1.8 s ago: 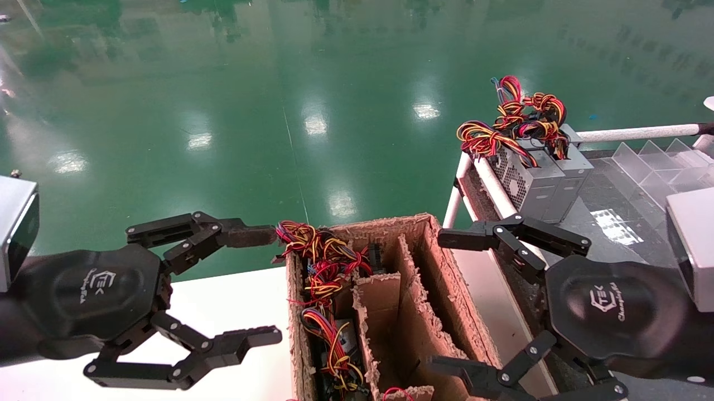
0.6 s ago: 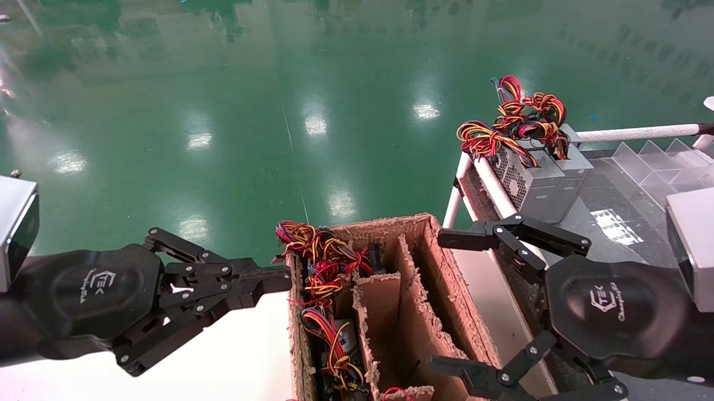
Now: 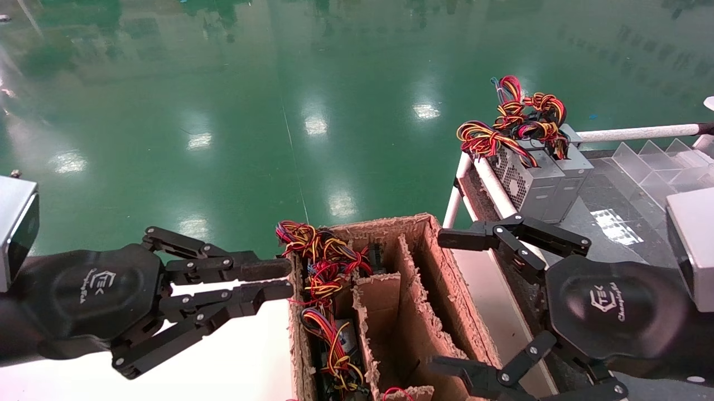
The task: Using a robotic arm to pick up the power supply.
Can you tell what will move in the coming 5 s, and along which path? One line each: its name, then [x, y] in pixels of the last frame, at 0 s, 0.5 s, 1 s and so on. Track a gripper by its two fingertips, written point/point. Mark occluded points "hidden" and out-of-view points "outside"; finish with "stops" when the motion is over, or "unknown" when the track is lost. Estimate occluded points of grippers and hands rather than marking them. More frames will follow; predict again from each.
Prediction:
gray power supply with colored wires: [397, 395] [397, 395] [397, 395] [397, 395] [397, 395] [397, 395] [397, 395] [394, 398] [433, 332] [471, 266] [510, 200]
robot's left gripper: [293, 284]/[292, 273] [290, 302]/[289, 257] [279, 330]/[279, 237] [269, 344]/[271, 228] stops
robot's right gripper: [431, 361]/[437, 261] [431, 357]/[438, 260] [429, 359]/[439, 279] outside/[416, 364] outside outside outside outside [417, 400]/[417, 391] [453, 271]/[454, 263] [533, 155]/[536, 149]

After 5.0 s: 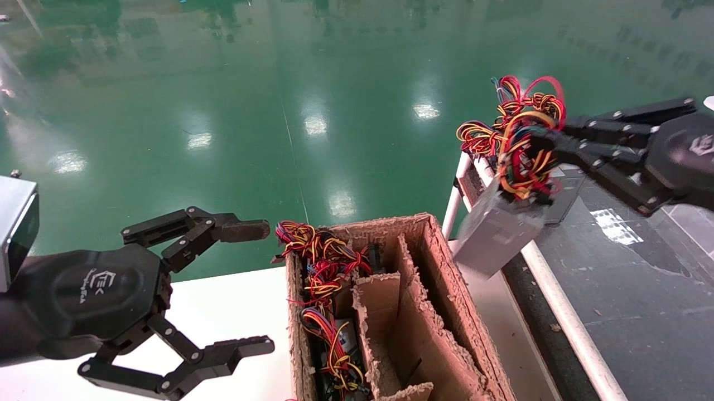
gray power supply with colored wires: [510, 200] [598, 194] [655, 214] [633, 200] [608, 196] [604, 190] [602, 183] [610, 173] [604, 159] stops
robot's right gripper: [533, 155]/[536, 149] [632, 130]/[636, 124] [683, 147]/[688, 142] [660, 147]/[664, 144] [633, 143]/[638, 139] [627, 134]/[631, 131] [620, 126]/[625, 123] [620, 115]/[625, 111] [603, 112]/[607, 108] [602, 118]/[606, 115] [602, 120]/[610, 114]

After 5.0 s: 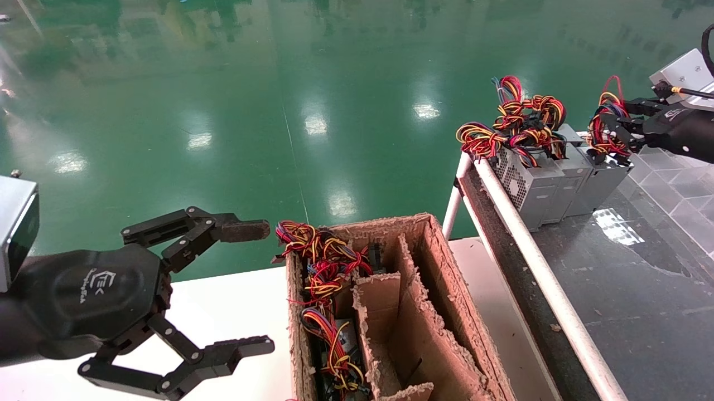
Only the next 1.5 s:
robot's right gripper: [602, 120]/[610, 114] [601, 111]/[623, 96] [586, 102]/[624, 73] [548, 110]/[587, 74]

